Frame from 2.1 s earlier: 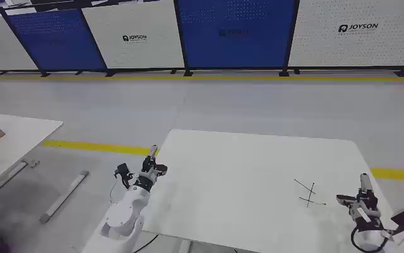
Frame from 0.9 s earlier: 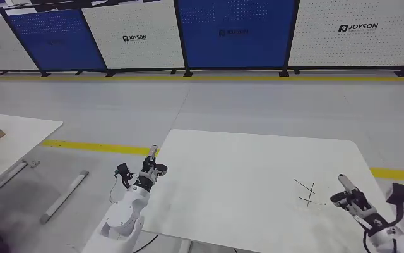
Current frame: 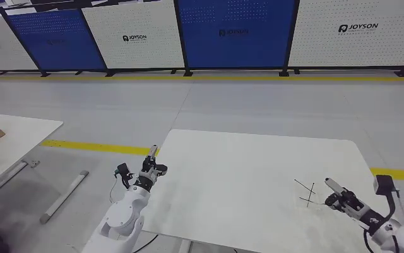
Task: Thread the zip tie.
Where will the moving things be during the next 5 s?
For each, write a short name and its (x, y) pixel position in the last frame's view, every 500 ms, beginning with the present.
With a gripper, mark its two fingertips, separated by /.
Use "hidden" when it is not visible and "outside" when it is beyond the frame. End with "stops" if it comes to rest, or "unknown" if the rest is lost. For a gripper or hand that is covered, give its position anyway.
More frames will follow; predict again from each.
robot's right gripper: (327, 179)/(328, 197) (313, 187)/(321, 198) (318, 187)/(325, 198) (306, 183)/(316, 197) (314, 186)/(332, 203) (312, 188)/(335, 207) (312, 182)/(336, 207) (309, 186)/(335, 210) (313, 187)/(337, 212) (316, 194)/(330, 207) (320, 199)/(328, 207)

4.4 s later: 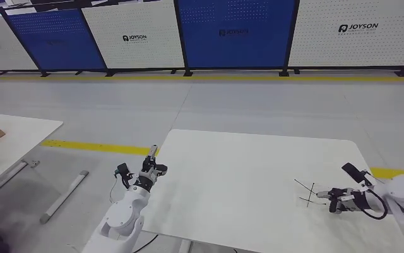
black zip tie: (312, 202) (312, 202) (312, 202) (313, 201) (317, 198) (318, 193) (308, 191) (304, 197) (300, 194) (298, 188) (297, 182)
robot's right gripper: (316, 193)/(331, 208) (319, 199)/(328, 206) (321, 201)/(326, 205) (324, 202)/(324, 202) (331, 197)/(331, 197) (332, 197)/(332, 198) (321, 194)/(322, 194) (318, 199)/(318, 199) (314, 196)/(314, 196) (312, 195)/(312, 195) (310, 185)/(310, 185)

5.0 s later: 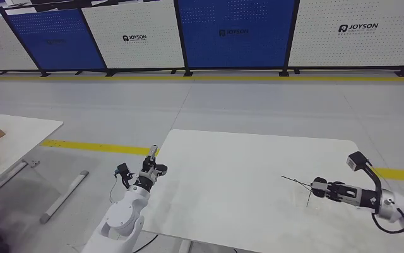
black zip tie: (297, 182) (280, 176) (268, 175) (261, 177) (260, 175) (261, 171) (262, 170) (268, 163) (270, 164) (272, 163) (263, 161)
robot's right gripper: (310, 185)/(310, 185) (297, 180)/(297, 180) (282, 176)/(282, 176) (274, 178)/(274, 178) (271, 177)/(271, 177) (271, 172)/(271, 172) (272, 171)/(272, 171) (277, 166)/(277, 166) (279, 165)/(279, 165) (280, 166)/(280, 166) (273, 164)/(273, 164)

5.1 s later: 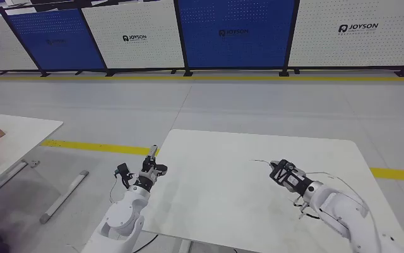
black zip tie: (261, 161) (256, 163) (251, 165) (247, 178) (246, 181) (248, 177) (249, 175) (249, 175) (249, 175) (244, 176) (238, 176)
robot's left gripper: (162, 166)/(155, 144) (162, 166)/(155, 144) (162, 166)/(155, 144) (162, 166)/(155, 144) (162, 166)/(155, 144) (162, 166)/(155, 144) (169, 167)/(167, 143) (181, 174)/(183, 149) (198, 185)/(201, 159) (202, 185)/(205, 159) (214, 193)/(218, 166)
robot's right gripper: (270, 164)/(270, 164) (262, 166)/(262, 166) (261, 167)/(261, 167) (257, 179)/(257, 179) (258, 183)/(258, 183) (260, 176)/(260, 175) (260, 176)/(260, 175) (260, 176)/(260, 175) (260, 176)/(260, 175) (255, 178)/(255, 177) (246, 177)/(246, 177)

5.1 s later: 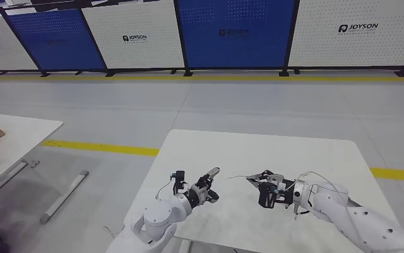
robot's left gripper: (214, 193)/(218, 166) (229, 197)/(227, 165) (233, 198)/(230, 165) (232, 193)/(227, 160) (233, 193)/(229, 161) (232, 189)/(228, 162) (233, 177)/(233, 177) (233, 180)/(232, 173) (234, 184)/(233, 170) (234, 177)/(234, 177) (233, 176)/(233, 176)
robot's right gripper: (246, 177)/(246, 177) (246, 177)/(246, 177) (244, 179)/(244, 179) (241, 180)/(241, 180) (241, 180)/(241, 180) (241, 180)/(241, 180) (241, 180)/(241, 180) (241, 180)/(241, 180) (241, 180)/(241, 180) (241, 181)/(241, 180) (243, 194)/(248, 166)

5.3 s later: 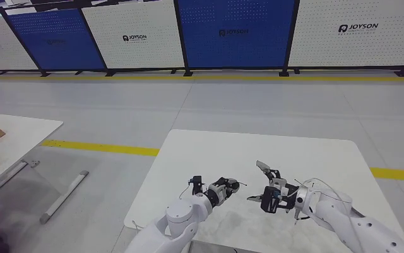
robot's right gripper: (248, 199)/(257, 161) (248, 200)/(260, 162) (251, 199)/(266, 163) (250, 205)/(266, 169) (248, 203)/(265, 170) (243, 202)/(260, 173) (255, 181)/(266, 174) (275, 175)/(272, 183) (271, 177)/(271, 189) (257, 180)/(261, 195) (256, 179)/(261, 195)

